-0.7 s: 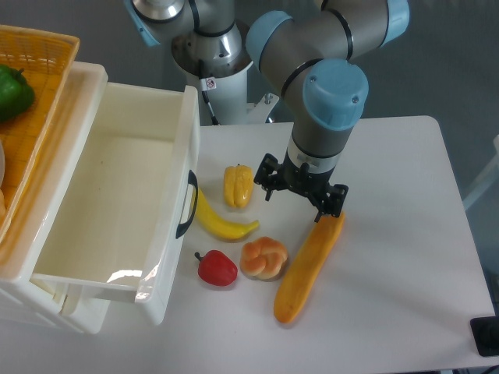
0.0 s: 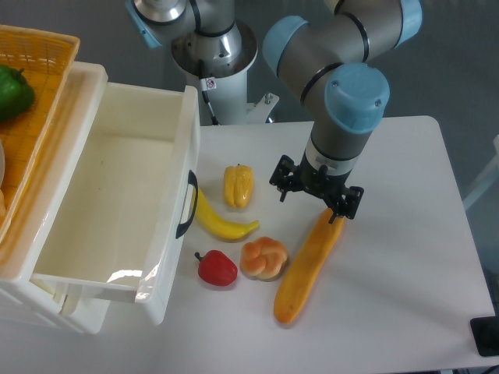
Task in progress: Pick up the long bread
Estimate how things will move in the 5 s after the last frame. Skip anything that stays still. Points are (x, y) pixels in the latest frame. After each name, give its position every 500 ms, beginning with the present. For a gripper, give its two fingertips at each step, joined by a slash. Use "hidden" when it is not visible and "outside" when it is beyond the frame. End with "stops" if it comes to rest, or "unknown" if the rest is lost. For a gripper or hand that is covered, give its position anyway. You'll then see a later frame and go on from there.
long orange bread loaf: (310, 268) (310, 268) (310, 268) (310, 268) (310, 268) (310, 268) (310, 268) (310, 268) (312, 271) (313, 274) (300, 262)
gripper: (330, 218)/(286, 198) (325, 234)/(282, 215) (323, 247)/(281, 227) (327, 254)/(289, 231) (334, 264)/(297, 241) (338, 256)/(303, 233) (337, 255)/(303, 233) (334, 255)/(300, 233) (323, 250)/(314, 244) (326, 249)/(326, 249) (311, 239)/(311, 239)

